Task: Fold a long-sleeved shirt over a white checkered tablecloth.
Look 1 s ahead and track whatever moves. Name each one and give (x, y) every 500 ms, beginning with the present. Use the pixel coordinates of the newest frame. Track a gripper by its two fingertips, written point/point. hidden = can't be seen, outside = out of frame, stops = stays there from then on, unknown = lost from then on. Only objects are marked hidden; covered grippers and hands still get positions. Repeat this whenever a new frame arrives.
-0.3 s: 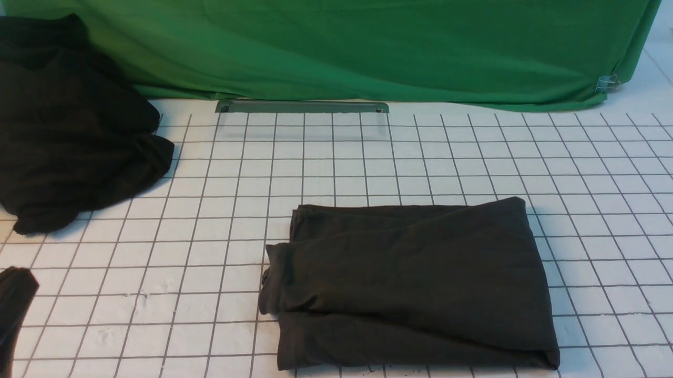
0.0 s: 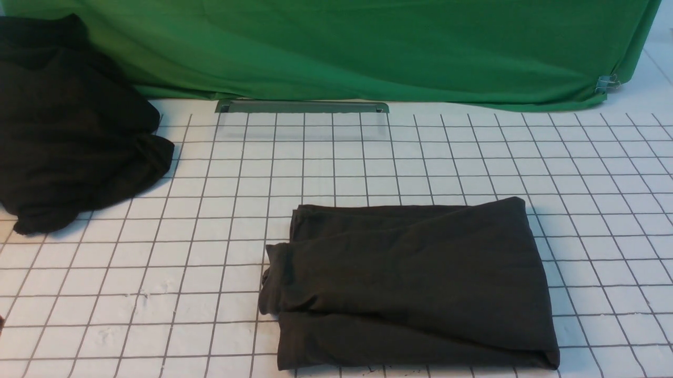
robot's left gripper: outside (20, 346)/(20, 346) (20, 346)/(20, 346)

